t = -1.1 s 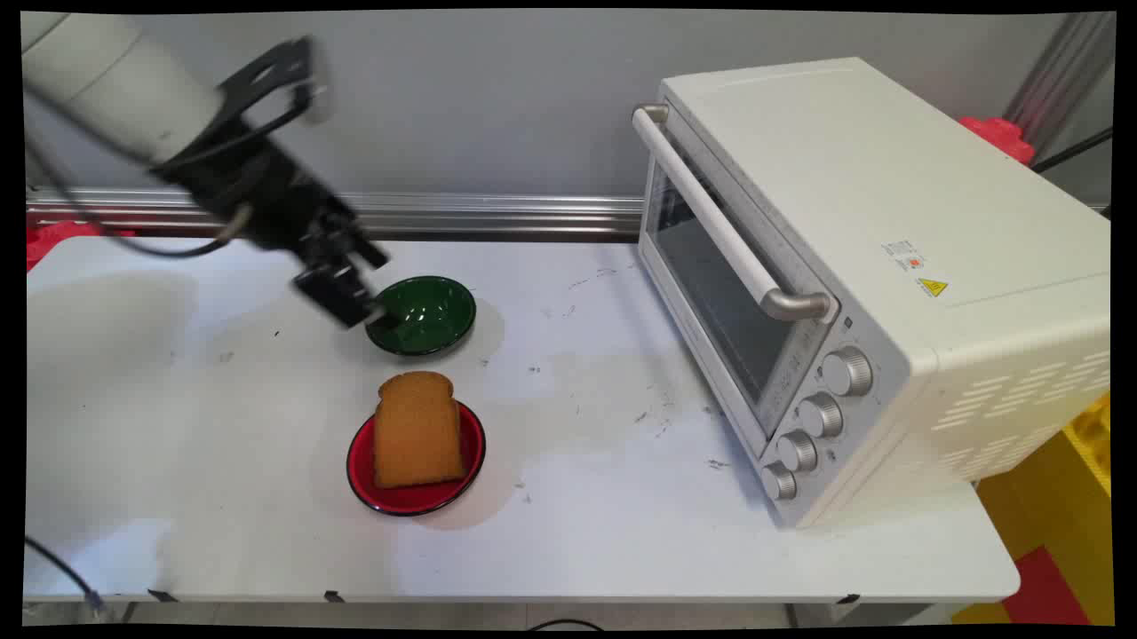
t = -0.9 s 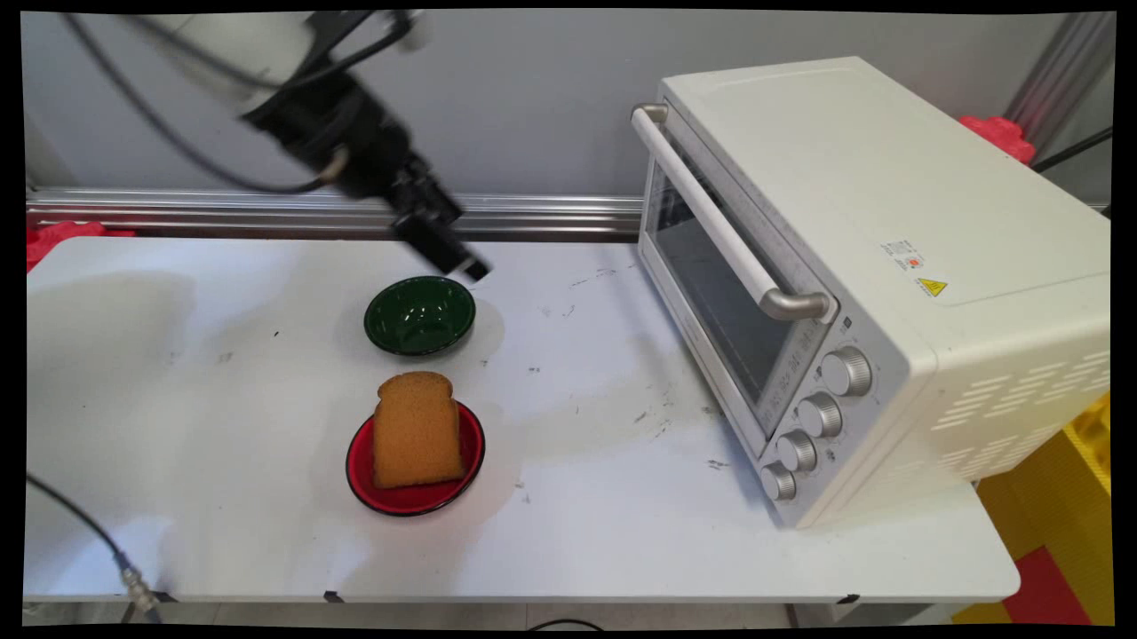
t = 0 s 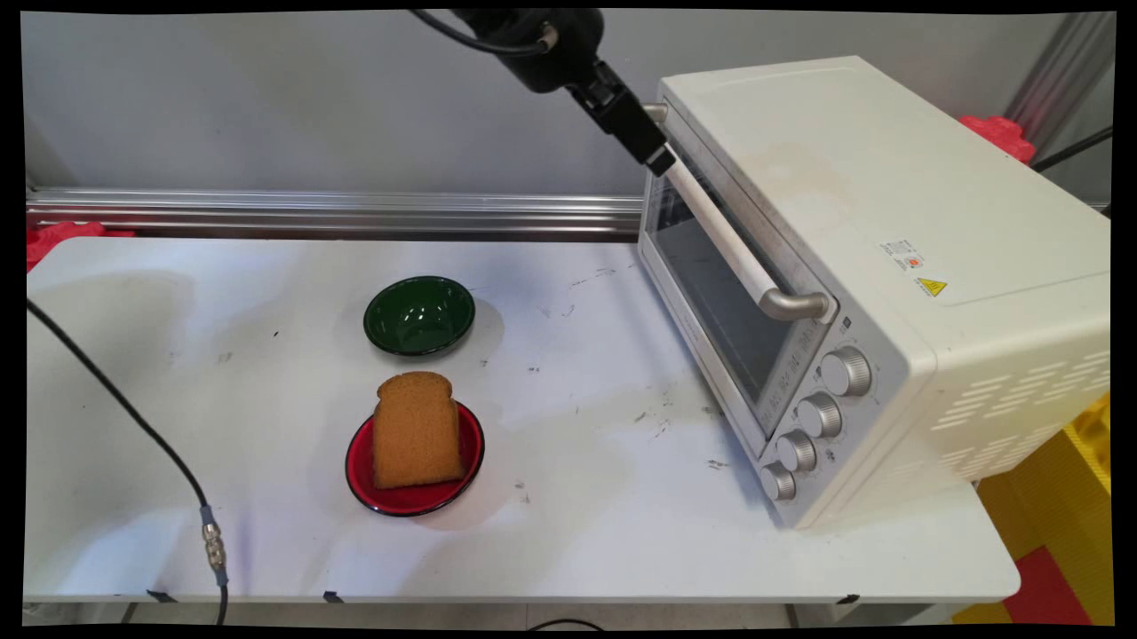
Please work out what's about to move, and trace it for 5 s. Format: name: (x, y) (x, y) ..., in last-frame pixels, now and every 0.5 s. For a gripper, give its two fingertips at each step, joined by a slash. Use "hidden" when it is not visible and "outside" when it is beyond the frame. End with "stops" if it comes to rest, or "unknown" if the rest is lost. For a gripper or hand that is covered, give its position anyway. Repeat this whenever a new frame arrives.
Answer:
toaster oven glass door with handle: (719, 268) (719, 268) (719, 268) (719, 268) (719, 268) (719, 268) (719, 268) (718, 270) (709, 272) (695, 278) (677, 285)
black robot gripper: (666, 170)/(661, 137) (673, 163)/(671, 134) (675, 156)/(674, 132) (689, 157)/(685, 135) (704, 164)/(698, 142) (709, 171)/(702, 150) (710, 179)/(703, 158) (709, 188)/(702, 166) (696, 199)/(690, 177) (667, 214)/(662, 192) (635, 231)/(629, 208)

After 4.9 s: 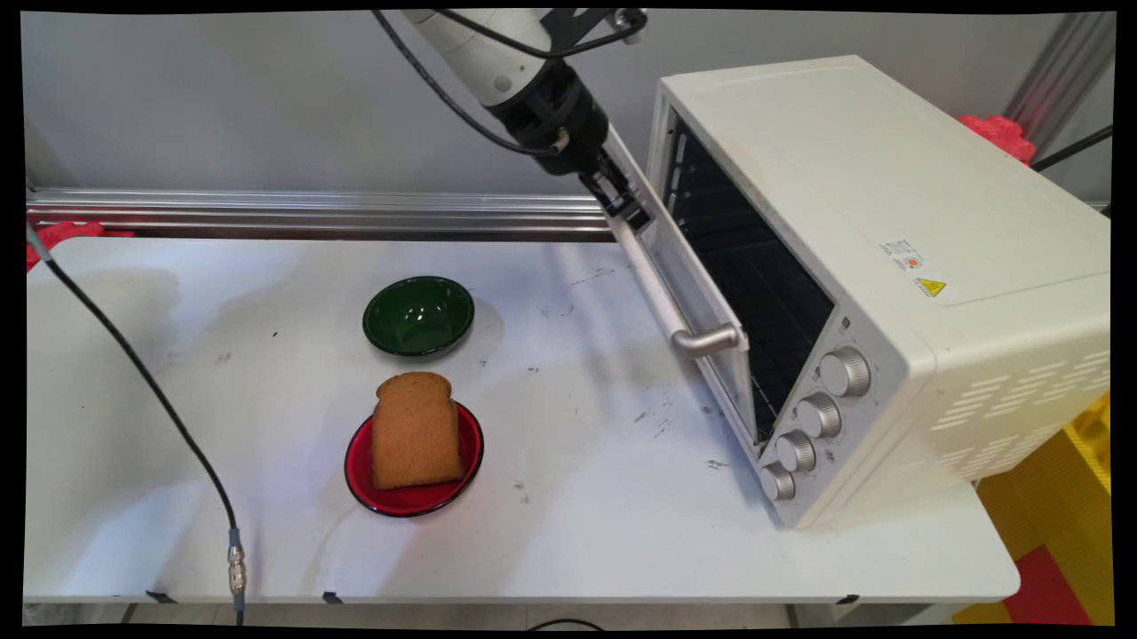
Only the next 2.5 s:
toaster oven glass door with handle: (682, 282) (662, 294) (645, 304) (634, 315) (625, 324) (621, 330)
black robot gripper: (643, 225)/(638, 202) (611, 248)/(606, 223) (583, 270)/(577, 245) (562, 287)/(557, 262) (547, 300)/(540, 274) (535, 309)/(529, 283)

